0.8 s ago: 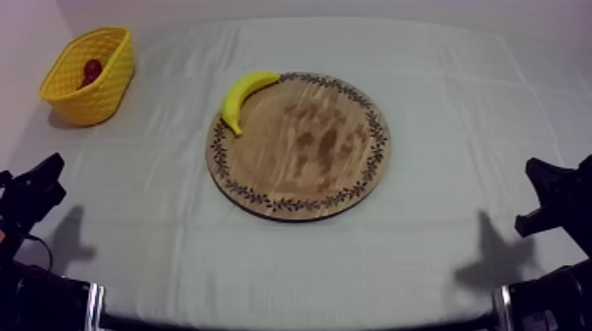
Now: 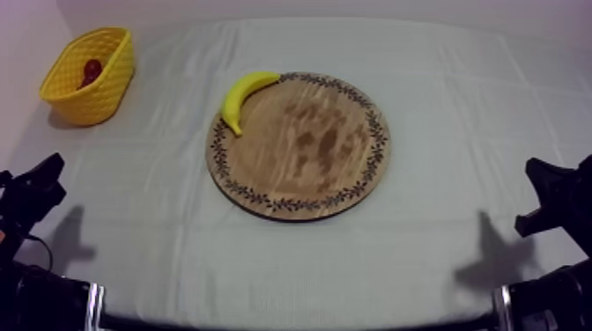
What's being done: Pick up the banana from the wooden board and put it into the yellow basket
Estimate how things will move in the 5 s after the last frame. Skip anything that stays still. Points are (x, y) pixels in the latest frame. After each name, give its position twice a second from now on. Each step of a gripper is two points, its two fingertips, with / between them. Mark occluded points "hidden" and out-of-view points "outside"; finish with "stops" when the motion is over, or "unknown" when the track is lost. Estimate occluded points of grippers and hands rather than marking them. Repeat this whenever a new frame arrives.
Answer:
robot's left gripper: (60, 160)/(60, 160) (58, 160)/(58, 160) (41, 115)/(41, 115) (55, 27)/(56, 27) outside (186, 2)/(186, 3) (183, 23)/(214, 31) (196, 57)/(239, 73) (213, 82)/(252, 100) (227, 91)/(254, 106) (235, 91)/(249, 98)

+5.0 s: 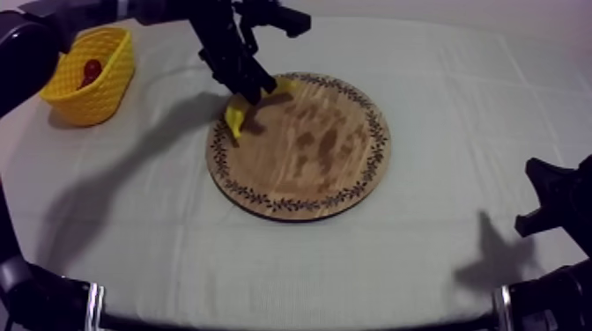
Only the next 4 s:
yellow banana: (252, 99) (187, 11) (79, 6) (56, 38) (78, 63) (95, 83) stops
round red fruit: (92, 69) (92, 69) (92, 69) (92, 69) (98, 66) (103, 63) stops
robot's left gripper: (235, 91)/(249, 98) (168, 6)/(185, 10) (62, 2)/(78, 3) (39, 39)/(56, 40) (29, 35)/(59, 35) (17, 14)/(23, 13) (8, 54)/(9, 54) (27, 118)/(27, 118) (56, 163)/(56, 163)

